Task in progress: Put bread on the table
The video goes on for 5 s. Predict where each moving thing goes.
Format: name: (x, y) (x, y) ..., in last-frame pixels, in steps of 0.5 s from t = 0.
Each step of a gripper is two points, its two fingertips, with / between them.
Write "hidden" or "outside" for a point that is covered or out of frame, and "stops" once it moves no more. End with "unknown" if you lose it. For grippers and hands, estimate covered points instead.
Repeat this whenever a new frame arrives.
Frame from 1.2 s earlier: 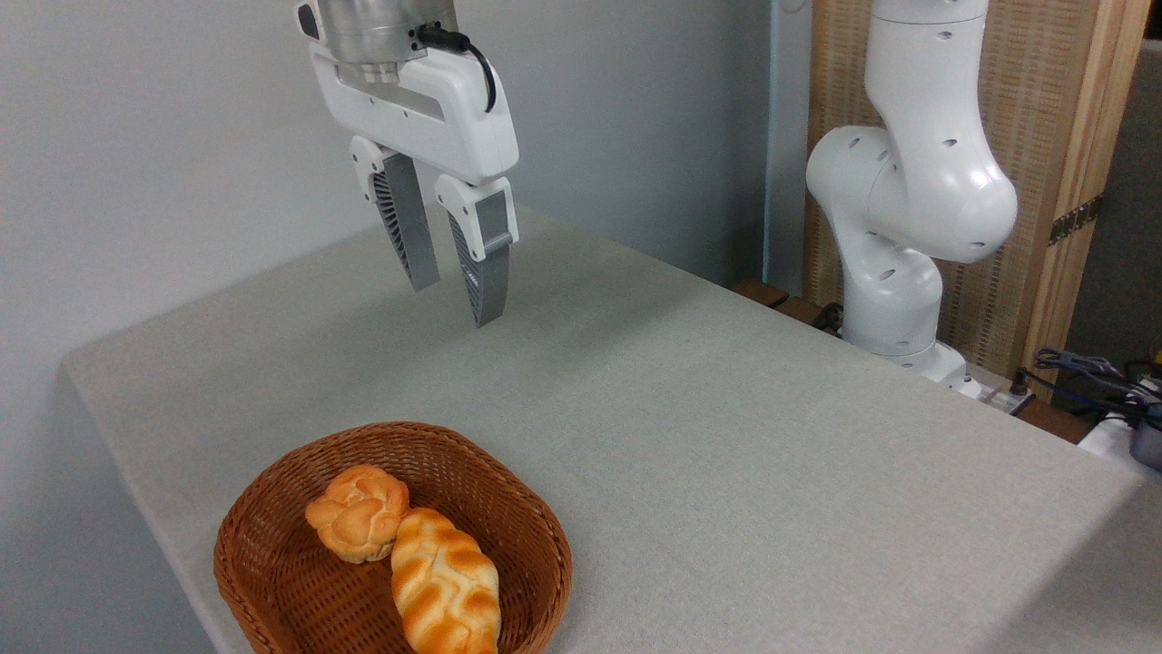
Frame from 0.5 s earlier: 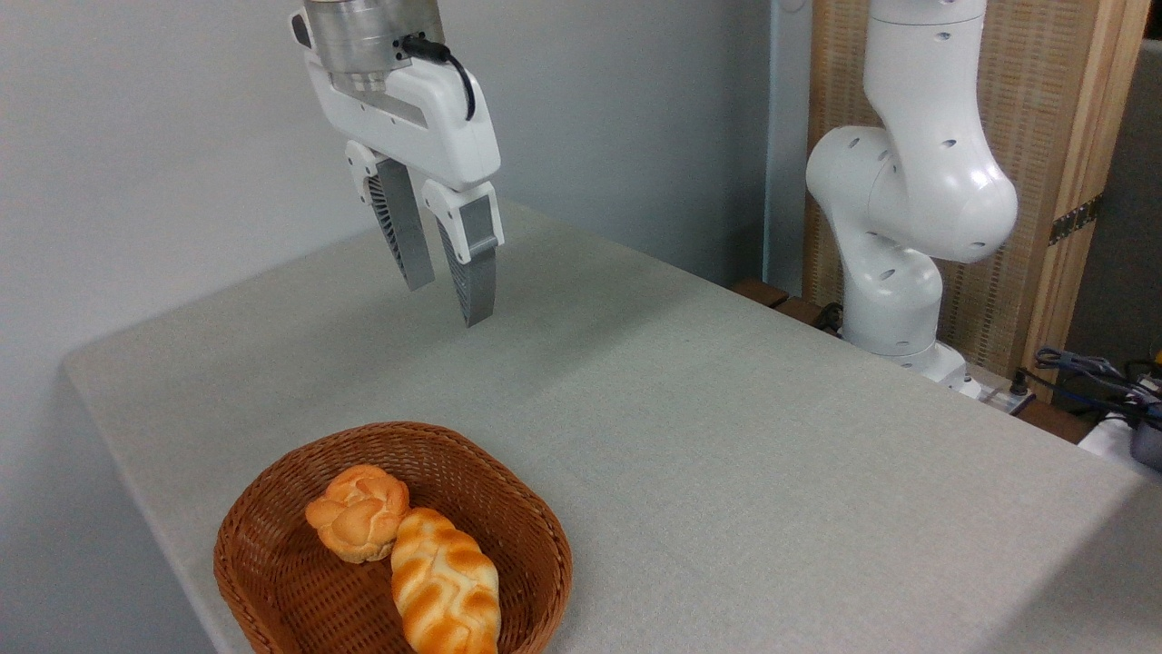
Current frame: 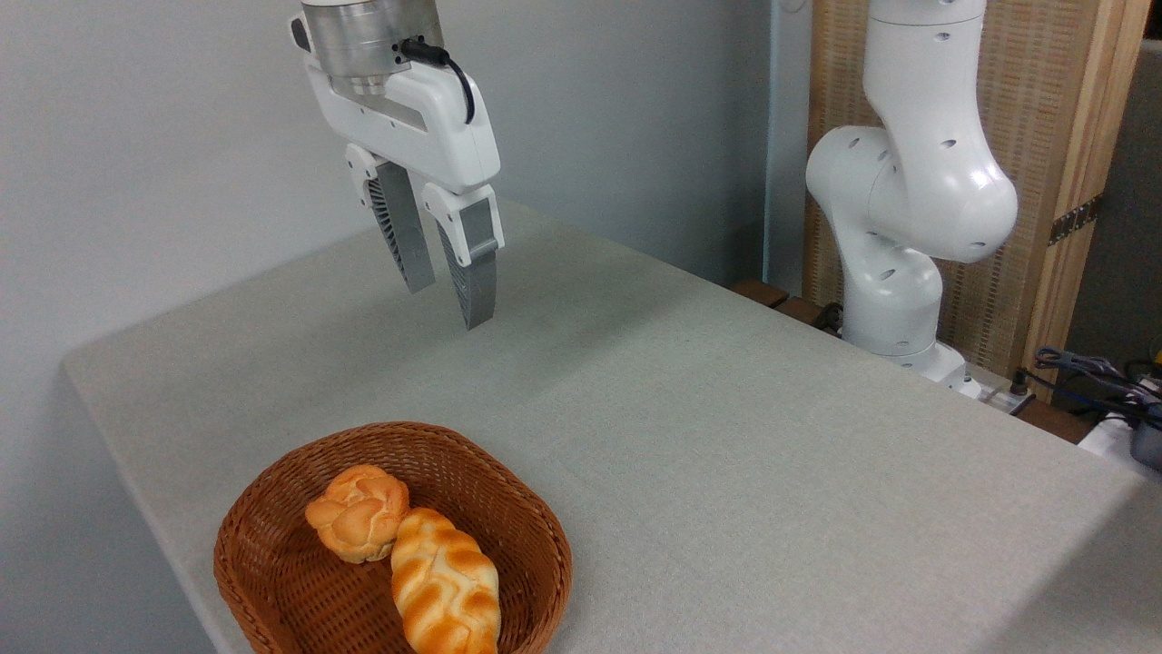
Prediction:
round knotted bread roll: (360, 512) (360, 512) (360, 512) (360, 512) (360, 512) (360, 512) (359, 512) (356, 512) (416, 451) (477, 390) (502, 373)
robot gripper: (419, 289)/(476, 325) (425, 296)/(490, 332) (387, 338)/(453, 380) (334, 400)/(394, 447) (331, 433)/(389, 476) (329, 466)/(384, 505) (328, 493)/(377, 527) (336, 498)/(365, 516) (396, 437)/(422, 453) (457, 377)/(480, 390) (483, 354)/(511, 372)

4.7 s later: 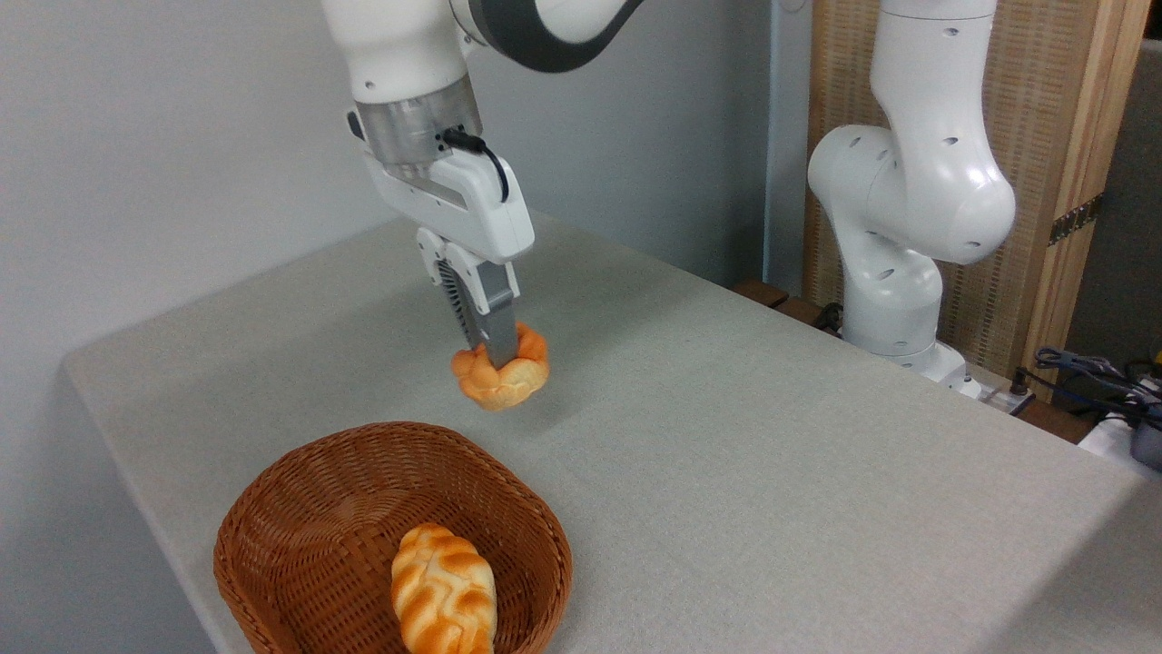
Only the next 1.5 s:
round knotted bread roll: (501, 365) (502, 379) (503, 392) (511, 392)
robot gripper: (481, 352)/(503, 365) (484, 354)/(517, 377) (487, 356)/(530, 389) (445, 308)/(504, 342)

